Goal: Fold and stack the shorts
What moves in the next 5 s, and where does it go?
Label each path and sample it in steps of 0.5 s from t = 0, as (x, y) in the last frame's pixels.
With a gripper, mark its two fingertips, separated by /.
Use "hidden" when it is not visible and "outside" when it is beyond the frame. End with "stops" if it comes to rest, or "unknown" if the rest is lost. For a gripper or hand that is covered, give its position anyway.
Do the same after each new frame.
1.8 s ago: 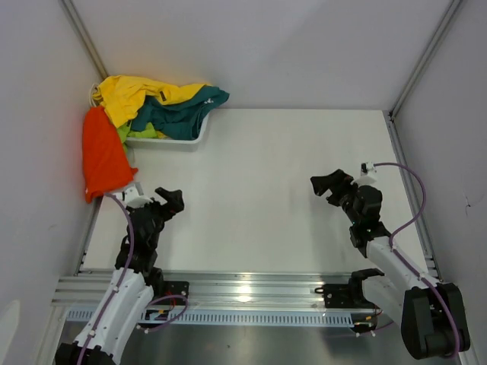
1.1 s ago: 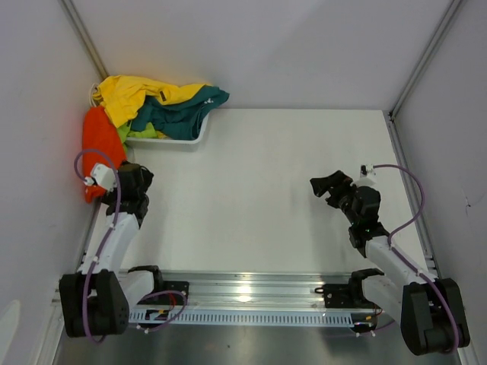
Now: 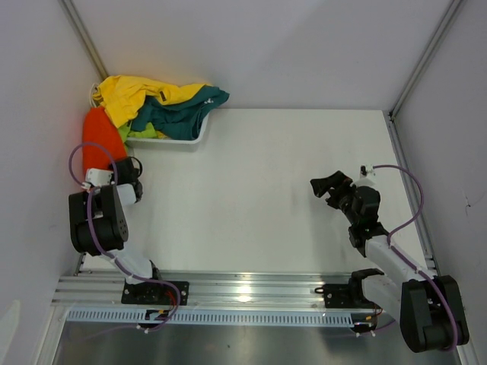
orange shorts: (103, 157) (100, 154) (128, 163) (154, 157) (193, 166) (208, 176) (197, 174) (206, 189) (215, 205) (226, 205) (237, 200)
robot's left gripper: (124, 192)/(127, 174) (116, 171)/(116, 171) (107, 135)/(107, 135) (118, 100)/(118, 100) (184, 124)/(184, 124) (200, 139)/(200, 139) (201, 143)/(201, 143) (204, 147)/(204, 147) (175, 129)/(199, 118) (199, 162)/(222, 164) (234, 197)/(256, 210)
robot's right gripper: (313, 180)/(329, 189) (311, 182)/(327, 191) (310, 182)/(325, 191) (306, 183)/(321, 191) (275, 196)/(288, 190) (256, 211)/(268, 198) (249, 215)/(257, 202) (244, 212)/(245, 210) (248, 202)/(248, 202) (272, 175)/(272, 175) (289, 160)/(289, 160)

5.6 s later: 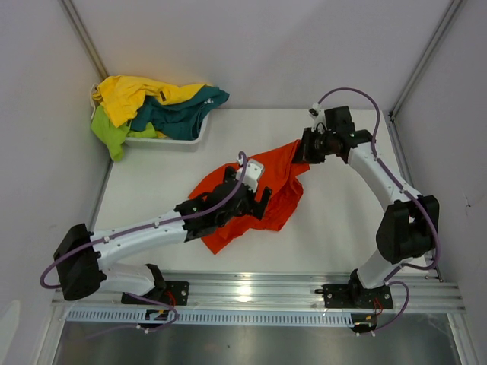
orange shorts: (250, 194) (253, 193) (254, 192) (254, 192) (253, 193) (246, 199) (232, 207) (226, 212) stops
robot's left gripper: (244, 185)/(268, 199) (242, 195)/(264, 211) (209, 210)/(234, 221) (211, 221)/(232, 232) (223, 228)/(225, 229) (192, 195)/(192, 195) (179, 180)/(179, 180) stops
robot's right gripper: (293, 161)/(293, 161) (299, 163)/(299, 163) (302, 165)/(302, 165) (304, 164)/(304, 164) (304, 164)/(304, 164) (285, 188)/(285, 188) (269, 247)/(273, 245) (264, 260)/(278, 252) (264, 272)/(276, 262) (265, 276)/(274, 265) (267, 272)/(273, 265)

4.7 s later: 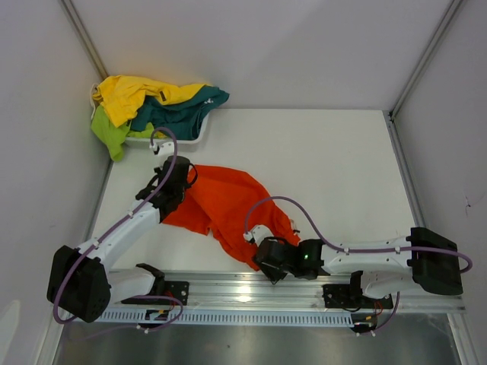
orange shorts: (228, 212) (228, 212) (225, 201) (212, 194) (198, 187) (202, 190) (211, 187) (245, 130) (273, 80) (276, 118) (229, 149)
robot's left gripper: (176, 178)/(176, 178) (176, 178)/(176, 178) (178, 149)/(178, 149) (147, 109)/(147, 109) (100, 110)/(100, 110) (71, 117)/(71, 117) (82, 112)/(82, 112) (169, 48)/(169, 48) (184, 77)/(184, 77) (145, 60)/(145, 60) (112, 68)/(112, 68)
robot's right gripper: (266, 273)/(274, 264) (270, 267)/(270, 267) (287, 201)/(287, 201) (296, 164)/(296, 164) (289, 177)/(289, 177) (311, 177)/(311, 177) (305, 165)/(305, 165) (334, 66)/(334, 66) (358, 77)/(358, 77) (356, 77)/(356, 77) (348, 103)/(348, 103)

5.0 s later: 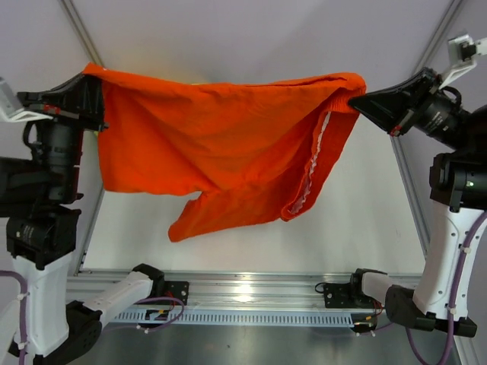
orange shorts: (226, 146) (253, 181) (278, 166) (291, 160) (292, 160) (292, 160) (292, 160) (292, 160) (293, 163) (302, 178) (302, 179)
robot's left gripper: (99, 63)/(99, 63) (198, 95)/(198, 95) (238, 88)/(238, 88) (232, 89)/(254, 88) (225, 87)/(251, 88) (212, 148)/(238, 147) (200, 165)/(225, 162) (193, 170)/(218, 167) (191, 171)/(217, 168) (192, 172)/(217, 168) (201, 175)/(226, 173)
robot's right gripper: (351, 98)/(351, 98) (330, 159)/(330, 159) (345, 142)/(345, 142) (358, 117)/(371, 135) (335, 135)/(351, 148) (333, 175)/(353, 192) (333, 190)/(346, 211) (342, 193)/(346, 204) (354, 203)/(354, 203) (358, 223)/(362, 229) (350, 212)/(350, 212)

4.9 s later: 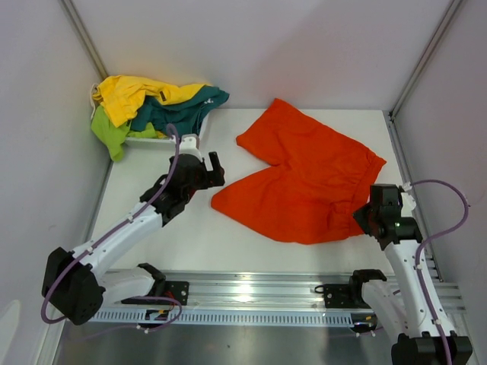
robot's left gripper: (197, 173)/(222, 170) (204, 178)/(229, 176) (192, 176)/(217, 173) (191, 181)/(216, 177) (190, 198)/(213, 193) (201, 204)/(222, 199) (216, 203)/(234, 198) (228, 203)/(234, 201) (242, 194)/(242, 194) (266, 187)/(269, 187) (237, 177)/(261, 179)
robot's right gripper: (355, 215)/(359, 220) (347, 226)/(347, 226) (350, 238)/(350, 238) (336, 201)/(342, 206) (274, 189)/(288, 190) (249, 188)/(262, 188) (260, 185)/(272, 187) (270, 191)/(281, 194) (266, 194)/(277, 197) (261, 190)/(272, 193) (263, 190)/(274, 194)

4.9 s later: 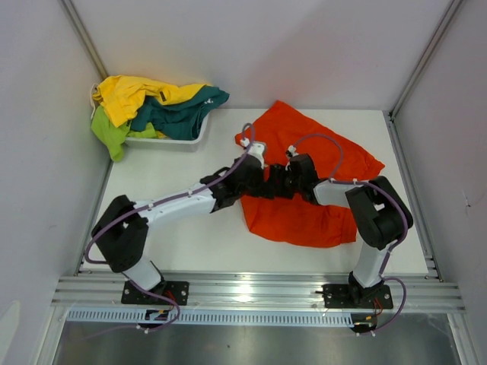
orange shorts: (304, 179) (304, 184) (317, 188) (326, 191) (329, 191) stops
robot's left gripper: (252, 182)/(276, 187) (202, 168)/(226, 165) (210, 185)/(232, 183) (222, 197)/(241, 195) (215, 194)/(233, 189) (193, 197)/(211, 187) (193, 197)/(211, 188) (193, 201)/(211, 192) (216, 203)/(235, 204) (242, 204)/(261, 211) (250, 196)/(269, 201)
robot's right gripper: (262, 190)/(273, 193) (272, 197)/(283, 199) (291, 203)/(303, 206) (312, 208)/(326, 213) (262, 214)/(281, 209) (239, 239)/(256, 229) (247, 241)/(261, 231) (260, 229)/(262, 228) (275, 216)/(275, 216) (276, 203)/(276, 203) (273, 203)/(273, 203)

